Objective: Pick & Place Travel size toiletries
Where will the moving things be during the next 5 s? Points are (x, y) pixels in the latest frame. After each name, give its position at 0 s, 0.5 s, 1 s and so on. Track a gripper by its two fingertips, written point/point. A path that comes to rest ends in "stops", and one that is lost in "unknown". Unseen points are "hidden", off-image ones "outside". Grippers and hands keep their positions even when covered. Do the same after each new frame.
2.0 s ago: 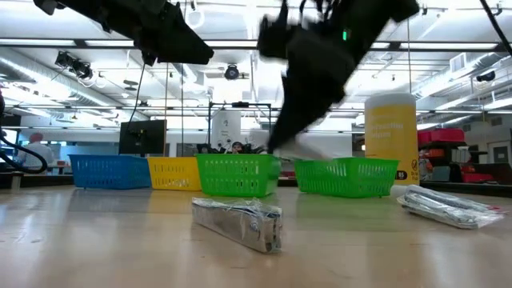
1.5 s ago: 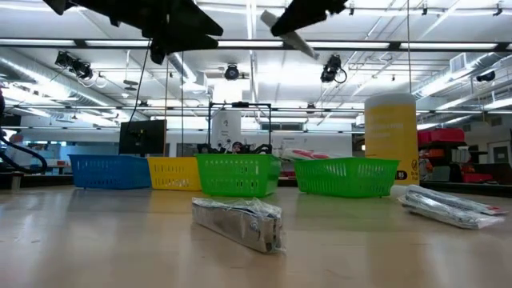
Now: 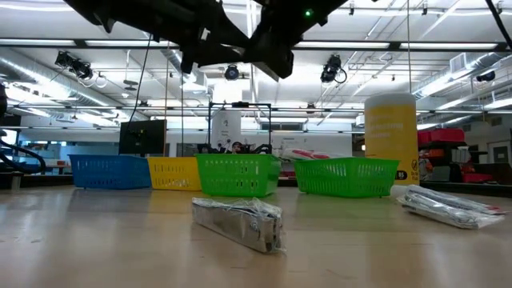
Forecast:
small white tube: (251, 62) (248, 58) (248, 57) (246, 61) (202, 100) (181, 122) (185, 154) hidden hidden hidden hidden
robot's left gripper: (242, 58)/(251, 45) (245, 54)/(250, 46) (246, 53)/(249, 48) (244, 56)/(247, 52) (201, 96)/(205, 96) (177, 116)/(182, 116) (188, 150)/(195, 151) (189, 149)/(201, 152) (198, 96)/(209, 93) stops
robot's right gripper: (243, 59)/(246, 49) (236, 52)/(238, 42) (236, 52)/(238, 43) (235, 54)/(242, 41) (247, 62)/(257, 50) (255, 81)/(265, 70) (246, 82)/(257, 75) (268, 114)/(275, 113) (407, 157)/(416, 157) (435, 202)/(454, 199) (419, 203)/(438, 201)

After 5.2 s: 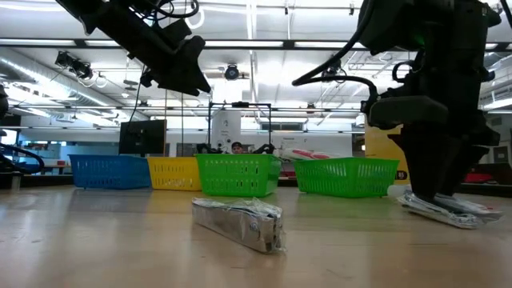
travel toothpaste tube: (444, 202) (443, 202) (431, 200) (392, 190) (325, 151) (267, 102) (256, 93) (256, 99) (257, 105) (260, 108) (256, 106)
robot's left gripper: (199, 93)/(209, 90) (199, 93)/(209, 90) (205, 94)/(214, 89) (207, 94)/(216, 88) (220, 80)/(224, 64) (221, 85)/(227, 67) (235, 86)/(242, 69) (235, 86)/(242, 70) (235, 89)/(243, 74) (249, 108)/(258, 93) (252, 107)/(259, 94)
robot's right gripper: (428, 215)/(444, 214) (425, 215)/(435, 213) (413, 205)/(420, 203) (399, 202)/(405, 201) (312, 160)/(318, 163) (257, 98)/(261, 97) (264, 109)/(266, 106) (249, 101)/(252, 98) (251, 107)/(254, 104) (257, 112)/(259, 109) (250, 106)/(252, 103)

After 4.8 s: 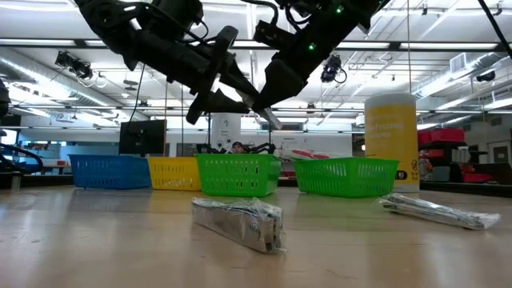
travel toothpaste tube: (259, 108) (250, 103) (250, 105) (235, 121) (221, 134) (208, 147) (197, 157) hidden hidden hidden hidden
robot's left gripper: (249, 110)/(258, 95) (252, 106)/(257, 98) (252, 106)/(256, 100) (235, 126)/(239, 122) (205, 121)/(208, 120) (189, 143)/(193, 146) (193, 146)/(195, 149) (203, 138)/(209, 141) (221, 107)/(226, 107) (220, 107)/(226, 106) (227, 94)/(233, 93)
robot's right gripper: (254, 110)/(256, 107) (248, 104)/(250, 102) (248, 106)/(252, 102) (261, 118)/(268, 114) (269, 125)/(277, 122) (258, 118)/(266, 119) (256, 116)/(265, 119) (260, 113)/(267, 121) (338, 124)/(343, 141) (395, 146)/(407, 161) (391, 186)/(411, 190)

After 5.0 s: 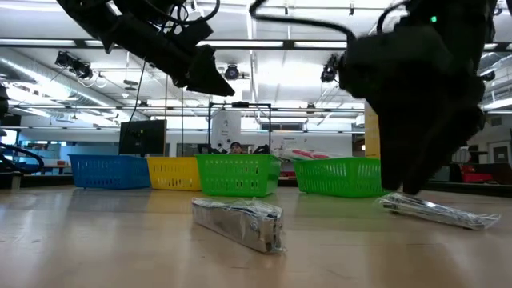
plastic-wrapped nail clipper: (437, 211) (443, 211) (418, 208) (374, 202) (372, 203) (370, 203) (373, 203) (375, 203) (364, 185) (330, 147) hidden
robot's left gripper: (227, 94)/(233, 93) (227, 93)/(233, 93) (227, 94)/(233, 93) (231, 82)/(238, 80) (212, 74)/(218, 73) (210, 75)/(217, 74) (210, 77)/(217, 77) (211, 75)/(218, 75) (211, 75)/(218, 75) (211, 74)/(218, 74) (205, 48)/(214, 46)
robot's right gripper: (391, 186)/(411, 190) (398, 227)/(414, 223) (399, 224)/(408, 222) (331, 175)/(339, 175) (288, 172)/(294, 174) (335, 189)/(342, 191) (354, 215)/(363, 211) (361, 221)/(363, 219) (349, 200)/(351, 200) (285, 126)/(288, 127) (243, 139)/(246, 140)

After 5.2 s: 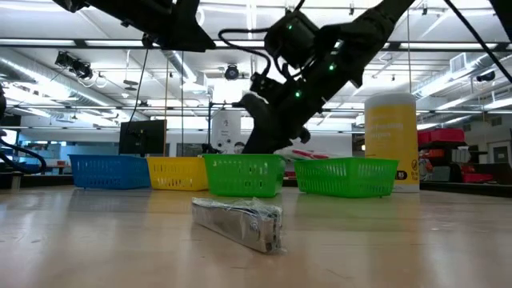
robot's left gripper: (205, 48)/(214, 46) (208, 48)/(217, 44) (212, 39)/(216, 31) (137, 57)/(131, 40) (5, 71)/(21, 58) outside outside outside outside outside outside
robot's right gripper: (244, 157)/(247, 158) (244, 163)/(251, 164) (240, 111)/(246, 115) (240, 82)/(248, 86) (233, 74)/(243, 76) (233, 64)/(244, 66) (232, 62)/(244, 65) (230, 66)/(241, 71) stops

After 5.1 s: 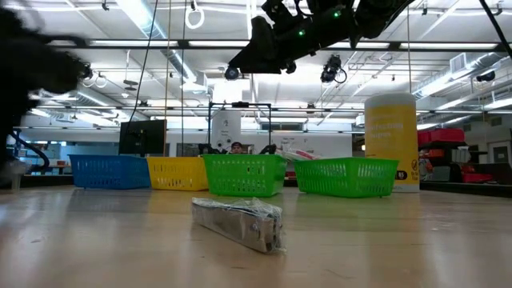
plastic-wrapped nail clipper: (3, 174) (142, 121) (236, 129) (241, 160) hidden hidden hidden hidden hidden hidden hidden
plastic-wrapped nail clipper: hidden hidden hidden hidden hidden hidden hidden hidden hidden (464, 144) (314, 70)
robot's left gripper: outside (165, 117)/(169, 116) (251, 121)/(253, 120) (251, 156)/(254, 157) (276, 115)/(280, 116) (286, 97)/(291, 96) (286, 96)/(292, 96) (287, 96)/(292, 96) (276, 94)/(281, 94) (234, 25)/(237, 23) (204, 39)/(206, 35)
robot's right gripper: (230, 65)/(240, 70) (243, 82)/(252, 84) (347, 120)/(359, 119) (382, 122)/(395, 131) outside outside outside outside outside (470, 155)/(477, 160) (290, 61)/(293, 67)

